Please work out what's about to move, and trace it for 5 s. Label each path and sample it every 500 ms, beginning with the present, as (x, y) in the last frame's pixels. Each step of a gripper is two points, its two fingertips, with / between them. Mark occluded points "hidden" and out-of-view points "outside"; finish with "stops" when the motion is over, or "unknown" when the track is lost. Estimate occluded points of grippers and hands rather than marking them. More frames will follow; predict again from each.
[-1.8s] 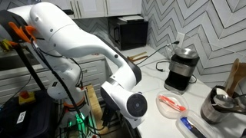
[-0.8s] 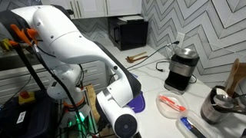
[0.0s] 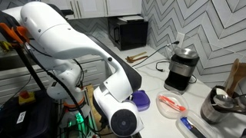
purple plastic lid: (139, 100) (145, 88) (150, 83) (155, 83) (167, 91) (177, 96) (179, 97) (178, 100) (179, 102) hidden hidden
gripper: (128, 106)/(128, 104) (133, 97)/(134, 94) (137, 89)/(137, 86) (141, 92)/(142, 89) (153, 98)/(153, 95) (162, 104)/(163, 101) (165, 103)/(165, 100) (164, 105)/(165, 103) (165, 109)/(166, 106) (166, 109)/(167, 107) (162, 110)/(163, 107)

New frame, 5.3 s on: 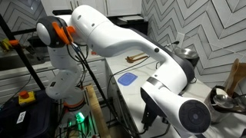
gripper: (163, 109)/(163, 107) (163, 105)/(164, 102) (161, 102)/(162, 99) (158, 102)/(159, 100) (158, 104)/(159, 101) (159, 108)/(160, 105) (159, 112)/(160, 108) (158, 119)/(163, 105) (162, 122)/(166, 105) (164, 118)/(165, 102) (168, 120)/(167, 103)

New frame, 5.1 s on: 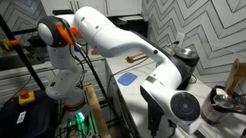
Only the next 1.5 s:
gripper: (169, 120)/(167, 103) (171, 116)/(167, 100) (171, 112)/(166, 96) (172, 111)/(167, 96)

